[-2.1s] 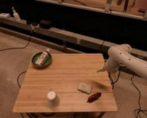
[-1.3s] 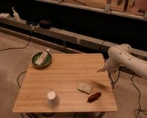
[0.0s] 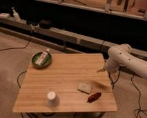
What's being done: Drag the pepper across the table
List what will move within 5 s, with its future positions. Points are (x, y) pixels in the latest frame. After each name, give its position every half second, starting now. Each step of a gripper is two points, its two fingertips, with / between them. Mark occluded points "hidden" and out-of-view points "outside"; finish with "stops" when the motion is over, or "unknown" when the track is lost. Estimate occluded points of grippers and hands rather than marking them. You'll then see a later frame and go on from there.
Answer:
robot's right gripper: (114, 81)/(98, 74) (114, 81)/(98, 74) (113, 87)/(96, 80) (115, 91)/(98, 85) (115, 91)/(98, 85) (113, 96)/(96, 89) (110, 100)/(93, 93) (108, 102)/(92, 95) (104, 102)/(93, 97) (103, 101)/(92, 96) (100, 99)/(92, 95)

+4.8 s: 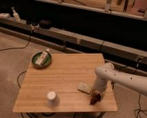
dark red pepper: (96, 99) (94, 100) (94, 98) (90, 93) (86, 88) (81, 86) (77, 85) (71, 85) (64, 84) (57, 86) (50, 88)
gray rectangular sponge: (85, 88) (85, 88) (85, 88) (81, 86) (78, 84) (75, 83) (71, 82) (65, 82) (60, 82) (55, 82) (51, 82)
robot's right gripper: (102, 100)/(91, 94) (99, 99)/(92, 96) (99, 97)/(92, 94) (96, 91)/(89, 88) (91, 87)/(84, 84) (85, 84)/(79, 81) (81, 84)/(74, 81) (75, 83)/(69, 81) (69, 82)/(62, 80) (62, 82)/(56, 81) (54, 84)/(47, 83)

